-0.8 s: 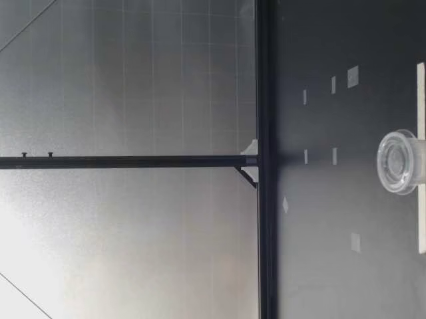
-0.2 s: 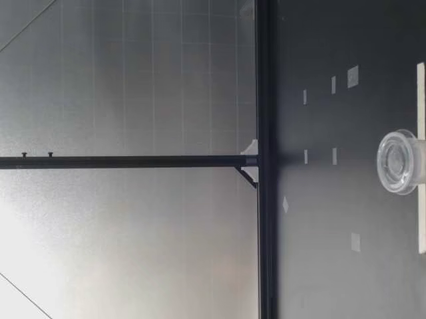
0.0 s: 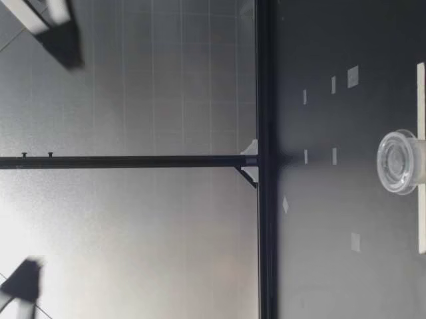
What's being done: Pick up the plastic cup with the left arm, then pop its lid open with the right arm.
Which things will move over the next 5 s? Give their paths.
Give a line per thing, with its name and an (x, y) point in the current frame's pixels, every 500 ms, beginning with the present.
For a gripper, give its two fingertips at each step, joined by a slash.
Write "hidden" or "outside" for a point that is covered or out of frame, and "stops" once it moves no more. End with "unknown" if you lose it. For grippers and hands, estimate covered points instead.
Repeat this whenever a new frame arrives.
clear plastic cup: (406, 162) (406, 162) (406, 162) (406, 162) (406, 162) (407, 164) (408, 168) (353, 164) (223, 175) (156, 195) (171, 184)
clear plastic lid: (397, 162) (397, 162) (397, 162) (397, 162) (397, 162) (401, 159) (405, 156) (347, 153) (211, 166) (136, 193) hidden
left gripper: (35, 261)/(31, 260) (165, 229)/(161, 227) (272, 211)/(265, 209) (344, 212)/(324, 209) (401, 201)/(370, 202) (425, 181)/(399, 187) (425, 168)/(404, 176) (374, 161)/(353, 167) (244, 168)/(228, 168) (174, 183)/(164, 184) (192, 173)/(180, 175)
right gripper: (75, 68)/(79, 65) (223, 111)/(223, 108) (333, 138)/(330, 136) (373, 147)/(369, 145) (388, 154)/(384, 152) (395, 153)/(391, 151) (397, 153)/(393, 151) (328, 127)/(332, 124) (200, 104)/(235, 105) (130, 119)/(197, 130) (49, 93)/(120, 115)

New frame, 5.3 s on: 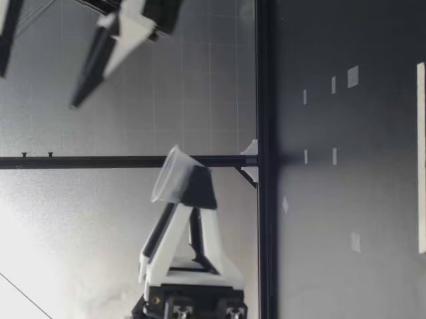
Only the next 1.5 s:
right gripper: (1, 77)/(75, 106) (7, 70)/(78, 99) (15, 73)/(85, 100) (120, 71)/(139, 88)

